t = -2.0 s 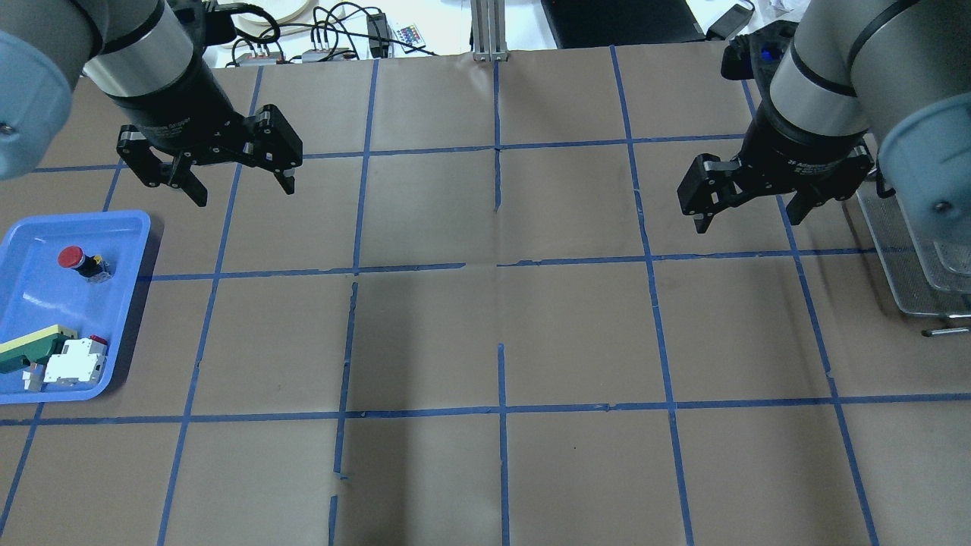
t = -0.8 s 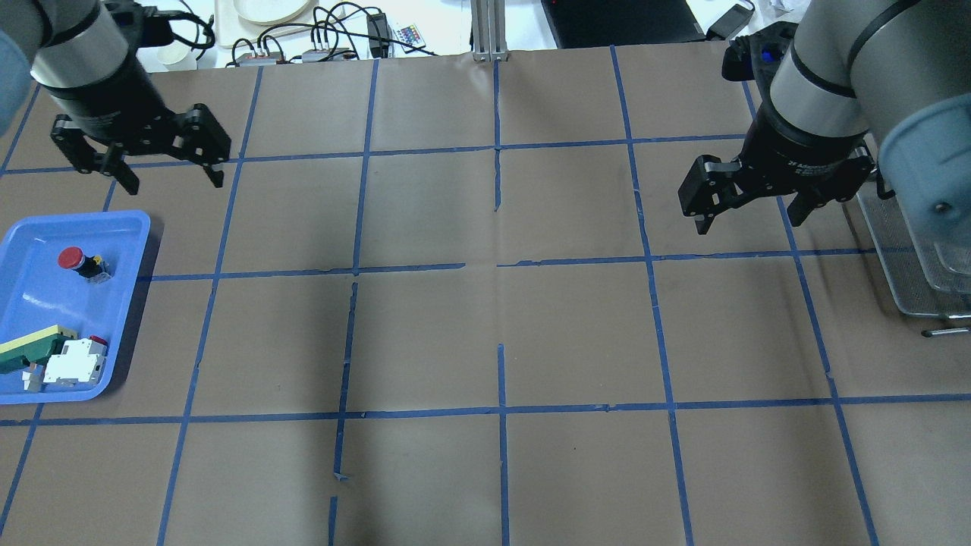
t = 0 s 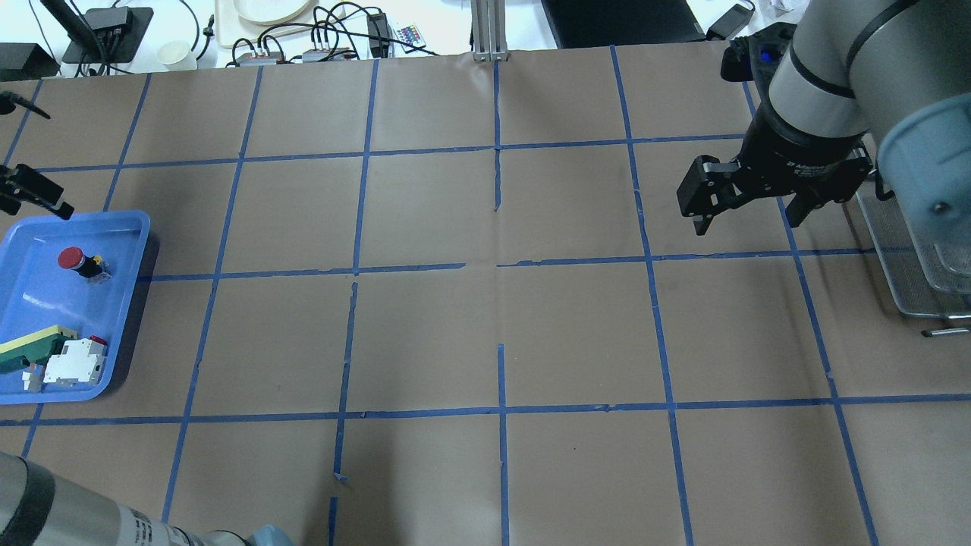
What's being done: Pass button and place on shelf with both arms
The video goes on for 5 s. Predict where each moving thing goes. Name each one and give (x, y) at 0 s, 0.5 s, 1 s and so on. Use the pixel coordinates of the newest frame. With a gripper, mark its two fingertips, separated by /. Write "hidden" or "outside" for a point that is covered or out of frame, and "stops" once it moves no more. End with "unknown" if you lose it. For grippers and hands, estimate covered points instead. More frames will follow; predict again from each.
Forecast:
red push button: (83, 262) (83, 262) (83, 262) (83, 262) (83, 262) (83, 265) (88, 257) (162, 229) (286, 226) (387, 205) (452, 178)
robot's left gripper: (19, 207)/(69, 211) (11, 238)/(55, 242) (26, 247)/(69, 246) (42, 259)/(85, 255) (50, 264)/(91, 259) (57, 266)/(83, 263) (56, 258)/(76, 256) (138, 228)/(158, 227) (272, 233)/(285, 225) (369, 219)/(378, 207) (446, 185)/(459, 171)
robot's right gripper: (703, 228)/(788, 221) (703, 226)/(788, 221) (702, 223)/(788, 223) (704, 223)/(790, 223) (705, 223)/(791, 223) (705, 222)/(792, 224) (677, 204)/(757, 230) (647, 173)/(709, 228) (621, 136)/(655, 212) (609, 123)/(623, 202) (595, 128)/(599, 202)

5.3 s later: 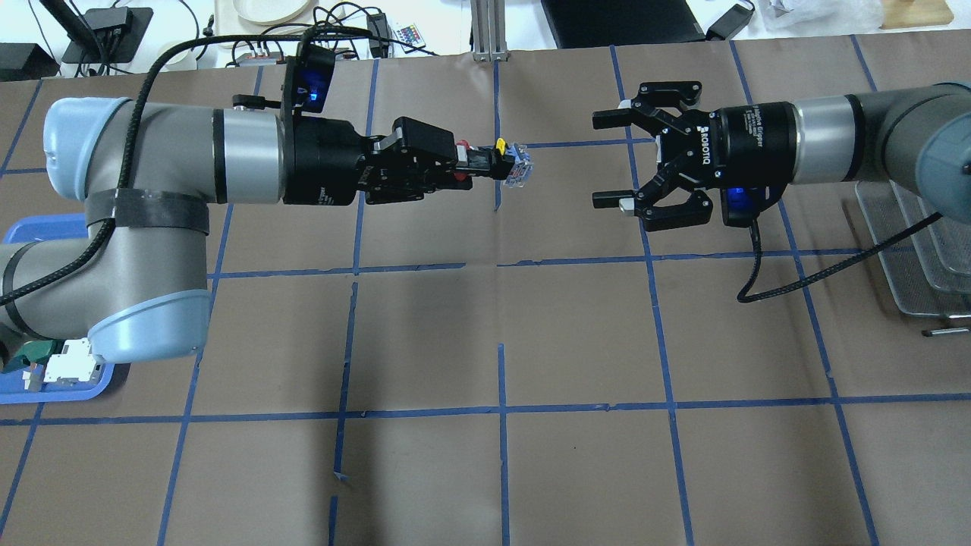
robot's left gripper: (473, 179)/(488, 164) (488, 192)/(504, 181) (489, 186)/(505, 175) stops
robot's right gripper: (592, 125)/(592, 197) (590, 115)/(585, 183) (568, 128)/(565, 195) (559, 116)/(557, 184) (560, 108)/(557, 175) (560, 107)/(557, 174) (535, 126)/(535, 194) (530, 129)/(530, 197) (523, 135)/(523, 187) (522, 142)/(521, 171) (523, 141)/(522, 166)

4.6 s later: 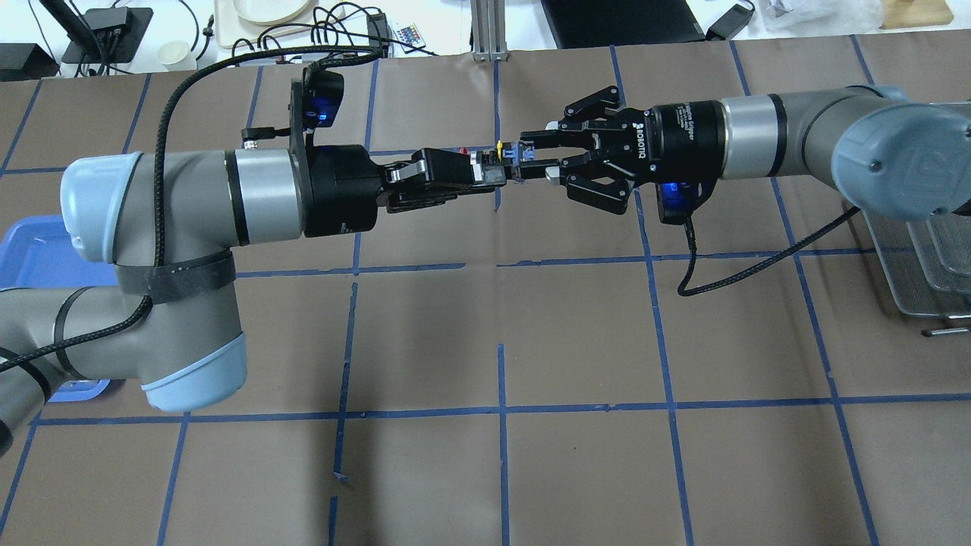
red push button: (498, 159) (510, 153) (582, 127) (737, 158) (885, 157) (953, 153) (969, 169) hidden hidden (969, 188) (969, 191)
robot's left gripper: (492, 181)/(507, 173) (478, 185)/(508, 165) (444, 173)/(476, 142) (375, 157)/(413, 112) (287, 151)/(348, 114) (221, 171)/(300, 157) (194, 165)/(276, 156) (188, 149)/(270, 140) stops
robot's right gripper: (522, 142)/(521, 169) (525, 139)/(524, 163) (601, 102)/(602, 127) (730, 131)/(746, 155) (895, 147)/(924, 157) outside outside outside outside outside outside

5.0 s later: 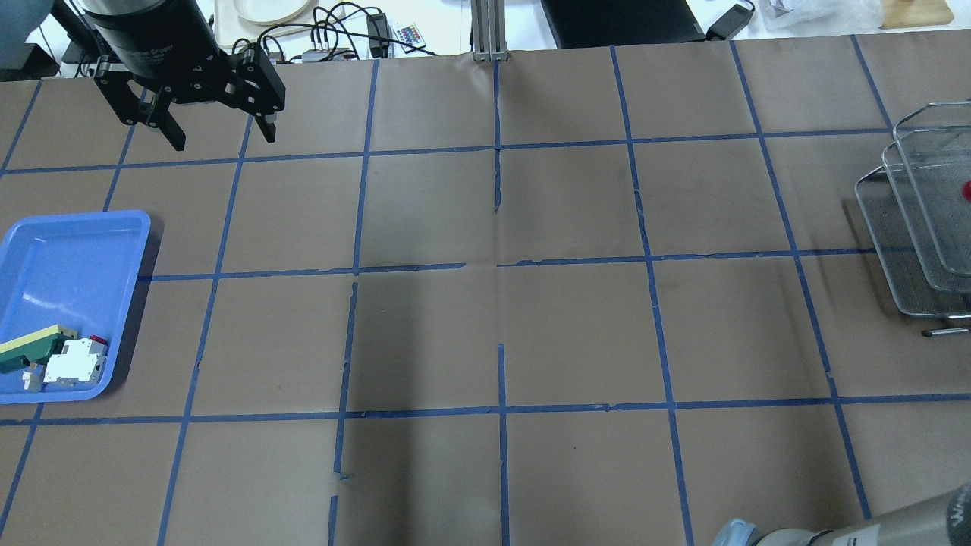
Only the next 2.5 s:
robot's right gripper: outside outside (925, 141)/outside (750, 179)/(841, 175) (702, 225)/(791, 218) (676, 233)/(763, 230)

